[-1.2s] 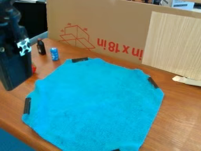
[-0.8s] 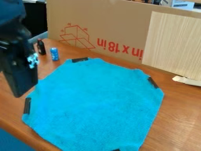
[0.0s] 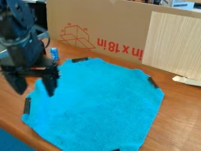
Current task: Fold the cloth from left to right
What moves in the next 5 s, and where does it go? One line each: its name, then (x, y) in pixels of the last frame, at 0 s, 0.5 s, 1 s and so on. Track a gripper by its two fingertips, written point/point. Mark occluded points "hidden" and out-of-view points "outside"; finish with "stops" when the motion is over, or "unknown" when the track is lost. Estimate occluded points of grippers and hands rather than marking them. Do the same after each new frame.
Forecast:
blue cloth: (94, 106) (94, 106) (94, 106) (94, 106) (94, 106) (93, 107) (99, 106) (109, 104) (116, 102) (122, 101) (123, 100)
black robot gripper: (21, 94)/(51, 96) (14, 103)/(41, 100) (10, 105)/(36, 101) (8, 109)/(34, 105) (17, 110)/(33, 108) (24, 112)/(28, 111) (44, 96)/(48, 96) (82, 80)/(86, 80) (115, 78)/(118, 78) (140, 78)/(143, 78) (139, 79)/(150, 78)

